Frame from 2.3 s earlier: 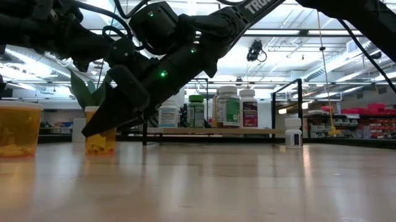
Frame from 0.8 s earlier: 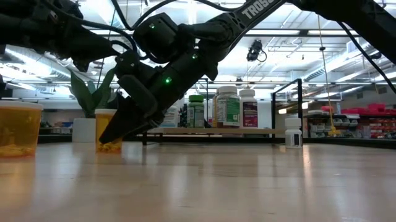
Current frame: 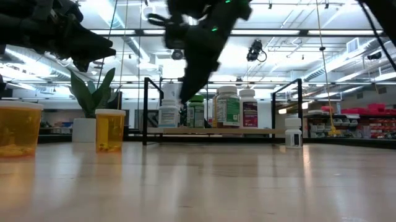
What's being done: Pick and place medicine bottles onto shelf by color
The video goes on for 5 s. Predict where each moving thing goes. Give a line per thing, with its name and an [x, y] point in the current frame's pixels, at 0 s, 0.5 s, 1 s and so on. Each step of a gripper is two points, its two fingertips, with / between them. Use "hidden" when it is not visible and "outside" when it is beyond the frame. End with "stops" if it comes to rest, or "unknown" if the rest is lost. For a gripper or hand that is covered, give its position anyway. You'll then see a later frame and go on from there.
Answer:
small white bottle: [293, 133] [293, 133] [293, 133] [293, 133] [293, 133] [293, 132] [290, 128] [256, 96] [254, 104] [252, 112] [251, 115]
robot's right gripper: [182, 99]/[183, 105] [267, 103]/[266, 106] [290, 113]/[287, 113] [288, 113]/[284, 114] [295, 124]/[289, 123] [293, 131]/[289, 129] [289, 125]/[286, 124] [255, 92]/[256, 94] [248, 100]/[249, 101] [246, 109]/[247, 109] [248, 114]/[249, 114]

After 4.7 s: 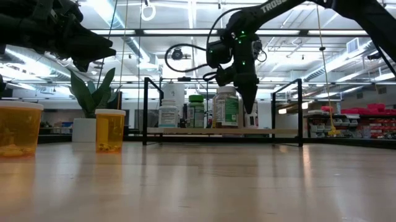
robot's right gripper: [249, 113]/[249, 113] [248, 113]/[249, 114] [250, 100]/[251, 101] [236, 77]/[242, 77] [243, 90]/[249, 91] [246, 95]/[251, 95] [245, 95]/[250, 96] [236, 86]/[240, 87] [233, 87]/[236, 86] [230, 92]/[233, 92] [230, 91]/[233, 90]

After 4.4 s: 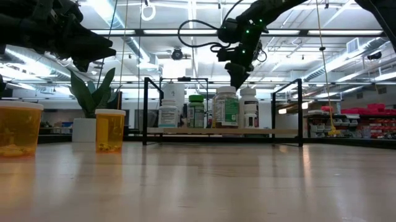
robot's right gripper: [231, 92]/[234, 91] [228, 92]/[231, 91] [237, 83]/[238, 83] [245, 98]/[245, 96] [234, 97]/[236, 95] [235, 98]/[236, 95] [231, 97]/[233, 95] [234, 86]/[236, 84] [245, 73]/[248, 73] [257, 78]/[260, 78] [265, 81]/[269, 82]

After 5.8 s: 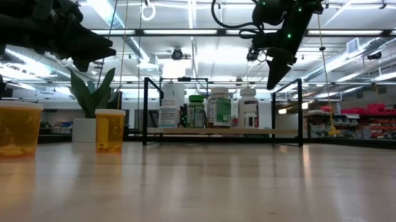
robot's right gripper: [268, 90]/[270, 89] [274, 92]/[275, 91] [269, 100]/[270, 99] [261, 114]/[261, 110] [261, 118]/[262, 113] [262, 107]/[262, 100] [257, 104]/[257, 96] [254, 100]/[254, 92] [241, 68]/[244, 65] [258, 18]/[258, 21] [289, 9]/[283, 15]

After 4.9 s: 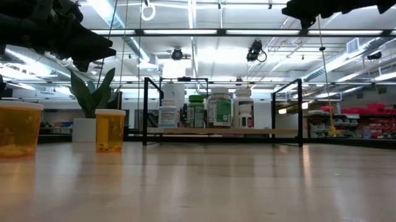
amber pill bottle with white cap: [110, 131] [110, 131] [110, 131] [110, 131] [110, 131] [110, 131] [110, 131] [110, 131] [120, 131] [132, 131] [146, 131]
amber pill bottle with white cap: [15, 129] [15, 129] [15, 129] [15, 129] [15, 129] [15, 129] [15, 129] [15, 129] [49, 130] [92, 130] [119, 131]
robot's left gripper: [116, 53]/[113, 46] [116, 53]/[113, 46] [116, 53]/[114, 43] [111, 44]/[106, 36] [95, 71]/[88, 61] [20, 58]/[12, 48] outside outside [18, 150]/[13, 152] [80, 143]/[80, 144] [108, 137]/[108, 138]
robot's right gripper: [286, 6]/[281, 12] [292, 11]/[287, 16] [303, 32]/[298, 36] [306, 39]/[301, 44] stops

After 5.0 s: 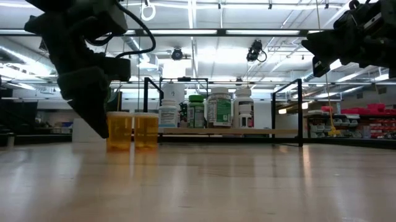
amber pill bottle with white cap: [146, 131] [168, 132] [188, 132] [206, 133] [226, 133] [245, 133] [248, 133] stops
amber pill bottle with white cap: [119, 131] [144, 131] [165, 132] [184, 132] [204, 133] [224, 133] [228, 133] stops
robot's left gripper: [108, 137]/[108, 138] [132, 144]/[133, 146] [156, 135]/[157, 137] [170, 131]/[171, 134] [190, 132]/[192, 135] [212, 132]/[214, 135] [212, 122]/[214, 124] [179, 98]/[179, 98] [154, 65]/[154, 65] [130, 52]/[130, 52] [119, 45]/[119, 45]
robot's right gripper: [306, 38]/[301, 44] [306, 38]/[301, 44] [306, 38]/[301, 44] [306, 37]/[301, 43] [306, 37]/[301, 43] [306, 36]/[301, 42] [306, 36]/[301, 42] [306, 36]/[301, 42] [306, 36]/[301, 42] [306, 30]/[301, 36] [308, 9]/[304, 16]

